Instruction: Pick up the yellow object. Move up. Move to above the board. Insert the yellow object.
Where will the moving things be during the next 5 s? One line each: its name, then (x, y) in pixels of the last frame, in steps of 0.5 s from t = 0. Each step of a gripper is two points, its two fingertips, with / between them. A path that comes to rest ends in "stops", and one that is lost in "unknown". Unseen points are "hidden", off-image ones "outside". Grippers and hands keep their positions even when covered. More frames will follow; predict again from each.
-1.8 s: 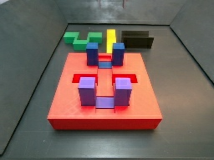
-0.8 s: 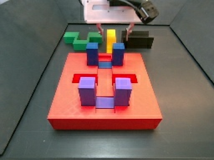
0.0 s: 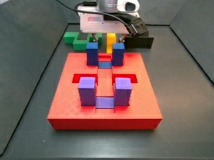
yellow rectangular bar: (111, 42) (109, 42) (107, 42) (108, 42) (108, 40) (108, 36) (110, 14) hidden hidden hidden hidden
gripper: (119, 48)/(99, 48) (117, 47)/(97, 47) (112, 46)/(103, 46) (112, 46)/(103, 46) (112, 46)/(103, 46) (113, 40)/(104, 40) (113, 14)/(103, 14) outside outside outside outside

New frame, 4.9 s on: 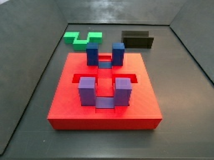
yellow rectangular bar: hidden hidden (98, 19) (105, 40) (105, 48) (104, 52) (104, 56) (105, 59) (107, 61) (104, 63) (106, 67)
gripper: outside outside (110, 15)/(91, 15) (115, 39)/(98, 39) (113, 48)/(96, 47) (112, 51)/(96, 50) (112, 55)/(96, 54) (113, 57)/(97, 56) (115, 59)/(99, 58) (112, 61)/(96, 59) (113, 64)/(98, 63)

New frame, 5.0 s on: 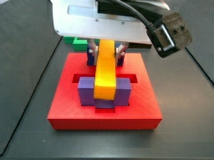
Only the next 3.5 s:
yellow rectangular bar: (106, 67) (106, 71) (105, 75) (105, 78) (105, 81) (105, 81) (106, 82) (106, 83)
gripper: (113, 64)/(98, 63) (112, 68)/(98, 67) (111, 72)/(97, 71) (111, 75)/(97, 74) (111, 77)/(97, 76) (111, 77)/(97, 76) (112, 77)/(97, 76) (112, 79)/(98, 77)

